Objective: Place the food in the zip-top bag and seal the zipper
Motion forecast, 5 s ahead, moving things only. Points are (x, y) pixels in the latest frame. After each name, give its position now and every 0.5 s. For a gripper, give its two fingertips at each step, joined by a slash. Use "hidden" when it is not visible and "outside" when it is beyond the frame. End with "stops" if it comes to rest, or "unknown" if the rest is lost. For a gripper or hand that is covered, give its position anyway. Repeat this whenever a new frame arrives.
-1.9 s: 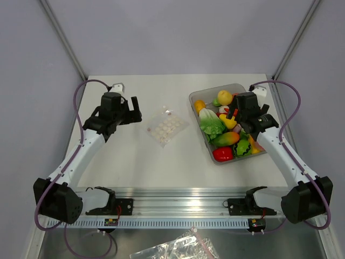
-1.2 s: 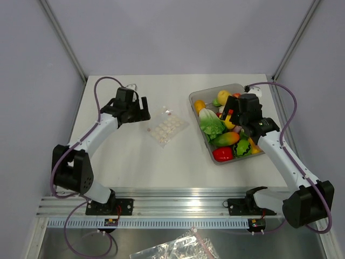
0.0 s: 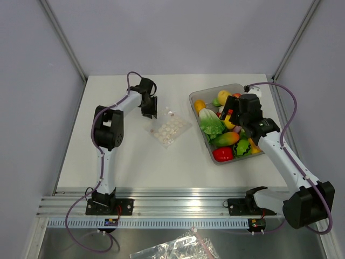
clear polka-dot zip-top bag: (169, 127) (173, 125) (172, 123) (170, 124) (172, 128) (166, 127) (162, 130) (161, 131) (165, 125) (167, 129) (166, 132)
robot's left gripper: (153, 118)/(157, 118) (156, 119)/(156, 119) (155, 112)/(155, 112) (158, 113)/(158, 113) (165, 114)/(165, 114) (163, 112)/(163, 112) (161, 114)/(161, 114) (161, 114)/(161, 114) (155, 108)/(164, 116) (168, 104)/(175, 114) (182, 112)/(184, 117)
robot's right gripper: (223, 113)/(241, 118) (222, 113)/(239, 118) (221, 113)/(238, 118) (196, 114)/(213, 113) (180, 115)/(189, 108) (186, 110)/(190, 104) (182, 113)/(185, 106) (173, 116)/(174, 114) (177, 116)/(177, 116) (180, 119)/(180, 119) (180, 120)/(180, 120)

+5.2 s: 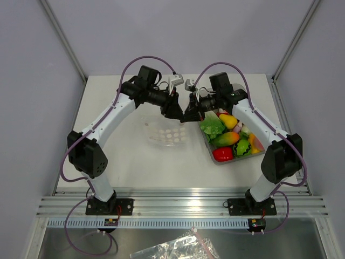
clear polka-dot zip-top bag: (166, 132) (166, 132) (167, 133) (167, 132) (167, 132) (166, 131) (167, 130) (174, 129) (178, 133) (172, 132) (167, 134)
robot's left gripper: (184, 114)/(185, 118) (182, 113)/(185, 120) (176, 112)/(178, 118) (178, 117)/(178, 117) (174, 117)/(174, 117) (172, 115)/(172, 115) (172, 115)/(172, 115) (173, 110)/(176, 118) (180, 110)/(181, 115) (180, 113)/(180, 116) (179, 117)/(179, 117)
robot's right gripper: (180, 120)/(180, 120) (180, 122)/(180, 122) (180, 123)/(180, 123) (181, 122)/(181, 122) (182, 130)/(183, 122) (180, 125)/(181, 118) (178, 120)/(178, 120) (178, 119)/(178, 119) (178, 120)/(178, 120) stops

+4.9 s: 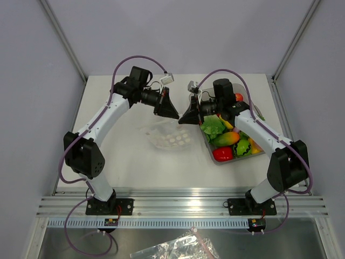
clear polka-dot zip-top bag: (168, 134) (165, 134) (168, 131) (176, 125) (181, 118) (179, 118) (172, 114) (167, 114) (165, 119) stops
robot's left gripper: (179, 117)/(179, 117) (177, 116)/(177, 116) (176, 117)/(176, 117) (171, 120)/(171, 120) (161, 123)/(161, 123) (159, 123)/(159, 124) (155, 115)/(155, 115) (156, 126)/(157, 126) (159, 126)/(159, 126) stops
robot's right gripper: (179, 122)/(179, 122) (176, 118)/(177, 118) (178, 118)/(178, 118) (182, 110)/(182, 110) (190, 96)/(190, 96) (188, 94)/(188, 93) (193, 84)/(200, 82) (185, 106)/(191, 108) (175, 116)/(182, 119) (170, 113)/(177, 116) (170, 113)/(177, 116)

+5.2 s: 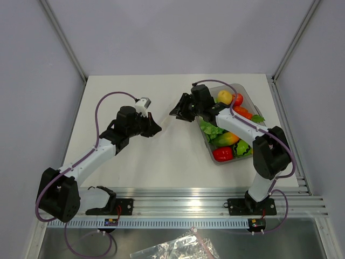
robot's left gripper: (161, 128)/(161, 128) (161, 128)/(161, 128) (161, 128)/(162, 128) (162, 128)/(162, 128) (162, 128)/(162, 128) (162, 128)/(162, 128) (162, 129)/(163, 129) (158, 122)/(168, 125) (168, 120)/(172, 122) (171, 121)/(171, 121) (170, 120)/(170, 120)
robot's right gripper: (171, 114)/(177, 117) (171, 115)/(177, 118) (172, 113)/(177, 115) (171, 114)/(176, 116) (171, 111)/(176, 114) (171, 113)/(176, 115) (171, 113)/(171, 113) (172, 111)/(172, 111) (172, 114)/(172, 114) stops

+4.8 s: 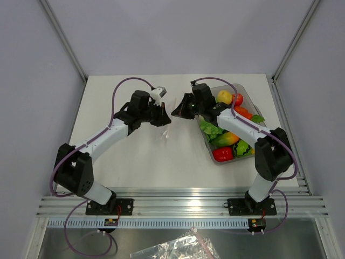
clear polka-dot zip-top bag: (166, 122) (163, 122) (163, 123) (162, 126) (160, 136) (159, 141) (160, 142) (159, 141) (158, 134) (163, 134) (163, 133)
robot's left gripper: (170, 121)/(170, 121) (169, 120)/(169, 120) (169, 121)/(169, 121) (169, 121)/(169, 121) (170, 121)/(170, 121) (170, 134)/(171, 134) (171, 144)/(177, 146) (173, 145)/(173, 145) (170, 134)/(170, 134) (174, 132)/(174, 132) (173, 131)/(173, 131)
robot's right gripper: (173, 114)/(173, 114) (174, 118)/(177, 119) (174, 120)/(178, 122) (172, 120)/(175, 122) (172, 122)/(175, 124) (195, 121)/(198, 123) (209, 116)/(212, 118) (207, 118)/(211, 120) (190, 123)/(194, 125) (177, 128)/(181, 130) (175, 125)/(178, 127)

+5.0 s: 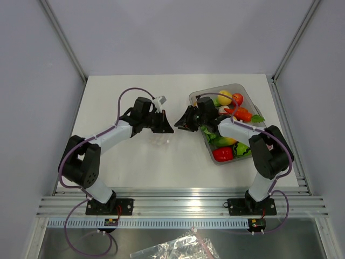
clear polka-dot zip-top bag: (163, 133) (163, 133) (163, 133) (163, 134) (163, 134) (162, 137) (164, 140) (168, 129) (166, 118) (164, 129) (169, 127)
robot's left gripper: (173, 131)/(173, 131) (173, 131)/(173, 131) (173, 131)/(173, 131) (173, 131)/(173, 131) (172, 131)/(172, 131) (169, 131)/(173, 132) (167, 134)/(170, 134) (168, 132)/(168, 132) (164, 103)/(164, 103) (165, 127)/(165, 127) (173, 124)/(173, 124)
robot's right gripper: (175, 125)/(178, 127) (176, 125)/(180, 128) (178, 127)/(182, 130) (177, 127)/(182, 130) (177, 129)/(177, 129) (173, 129)/(173, 129) (174, 128)/(174, 128) (178, 128)/(178, 128) (177, 110)/(177, 110) (179, 121)/(179, 121) (187, 121)/(192, 121)

